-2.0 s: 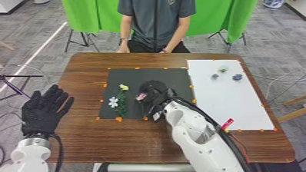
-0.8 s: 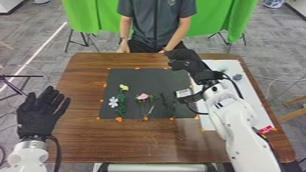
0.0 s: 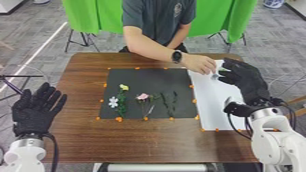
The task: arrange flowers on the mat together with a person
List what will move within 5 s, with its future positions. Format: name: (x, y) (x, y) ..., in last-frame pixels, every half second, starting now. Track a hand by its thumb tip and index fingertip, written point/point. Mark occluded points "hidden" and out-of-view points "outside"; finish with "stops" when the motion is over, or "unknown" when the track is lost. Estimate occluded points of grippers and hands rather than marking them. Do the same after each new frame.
small grey-purple flower: (215, 76) (213, 77) hidden (155, 97) stops
dark blue flower: hidden hidden hidden hidden hidden (237, 77) (237, 77) (237, 78) (237, 79) (216, 77) (190, 75)
left robot hand: (27, 90)/(46, 84) (31, 90)/(50, 84) (33, 89)/(51, 83) (35, 89)/(53, 83) (35, 90)/(53, 83) (33, 90)/(51, 84) (32, 90)/(50, 84) (31, 89)/(50, 83) (31, 87)/(50, 81) (34, 87)/(53, 81) (38, 88)/(57, 82)
right robot hand: (219, 73)/(224, 59) (219, 73)/(223, 60) (222, 72)/(227, 60) (224, 73)/(229, 60) (226, 73)/(230, 61) (234, 74)/(234, 61) (237, 76)/(239, 63) (235, 81)/(239, 68) (236, 83)/(236, 76) (216, 82)/(214, 75) (190, 79)/(189, 71)
human hand on the left: (212, 73)/(216, 71) (214, 77)/(218, 76) (166, 92)/(172, 91) (157, 96)/(163, 95) (142, 54)/(147, 52) (143, 49)/(143, 52) (144, 50)/(143, 55) stops

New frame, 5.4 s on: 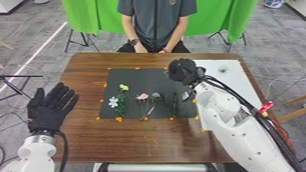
dark blue flower: (169, 73) (171, 90) (171, 95) stops
pale mint flower: (223, 69) (223, 69) (223, 69) (223, 69) (223, 69) hidden hidden hidden (184, 101) stops
left robot hand: (41, 88)/(61, 83) (40, 89)/(59, 84) (37, 90)/(56, 84) (33, 91)/(54, 84) (30, 87)/(52, 81) (28, 87)/(49, 80) (28, 88)/(49, 80) (28, 87)/(49, 80) (28, 87)/(49, 80) (24, 88)/(45, 80) (23, 88)/(44, 81)
right robot hand: (170, 77)/(169, 68) (173, 93)/(171, 84) (173, 97)/(171, 87) (175, 93)/(175, 81) (208, 69)/(211, 50) (240, 56)/(222, 47) (244, 56)/(221, 49) (242, 57)/(220, 50) (240, 59)/(219, 51) (238, 61)/(216, 55) (237, 63)/(214, 57)
human hand on the left: (146, 50)/(145, 54) (146, 50)/(145, 54) (146, 50)/(145, 54) (146, 50)/(146, 54) (147, 50)/(147, 54) (144, 35)/(149, 34) (179, 59)/(184, 59) (188, 100)/(194, 101) (143, 48)/(142, 54) (127, 48)/(123, 53) (127, 51)/(123, 55)
human hand on the right: (158, 52)/(156, 55) (158, 52)/(156, 55) (157, 49)/(156, 54) (176, 51)/(175, 55) (201, 46)/(205, 51) (172, 40)/(173, 45) (160, 45)/(161, 49) (157, 49)/(159, 53) (153, 47)/(156, 53) (156, 49)/(157, 54) (156, 50)/(157, 54)

